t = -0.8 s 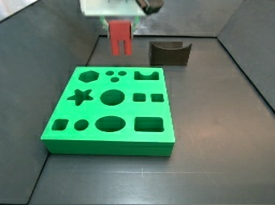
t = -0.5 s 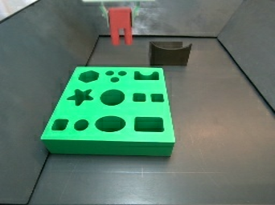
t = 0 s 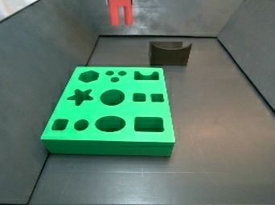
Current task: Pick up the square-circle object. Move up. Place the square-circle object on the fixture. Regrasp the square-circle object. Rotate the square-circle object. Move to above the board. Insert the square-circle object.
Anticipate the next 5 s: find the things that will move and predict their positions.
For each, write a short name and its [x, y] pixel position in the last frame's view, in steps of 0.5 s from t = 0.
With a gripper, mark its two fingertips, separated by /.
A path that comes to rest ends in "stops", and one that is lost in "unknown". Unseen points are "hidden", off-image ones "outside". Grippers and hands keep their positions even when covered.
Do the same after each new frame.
red two-pronged square-circle peg: [120, 5] [121, 0] hidden hidden hidden hidden [122, 0] [117, 29] [87, 71] [72, 88] [61, 100]
gripper: [129, 5]/[116, 5] outside outside outside outside outside outside [131, 40]/[107, 38] [104, 76]/[81, 74] [82, 91]/[59, 91] [77, 104]/[54, 104]

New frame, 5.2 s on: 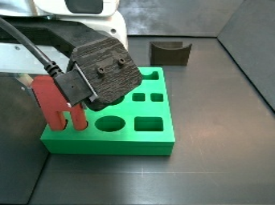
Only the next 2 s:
red two-pronged square-circle peg: [60, 101] [60, 102] [61, 108] [64, 110] [67, 112]
gripper: [76, 105]/[53, 105] [77, 107]/[54, 106] [78, 113]/[56, 111] [76, 116]/[54, 114] [82, 116]/[62, 115]

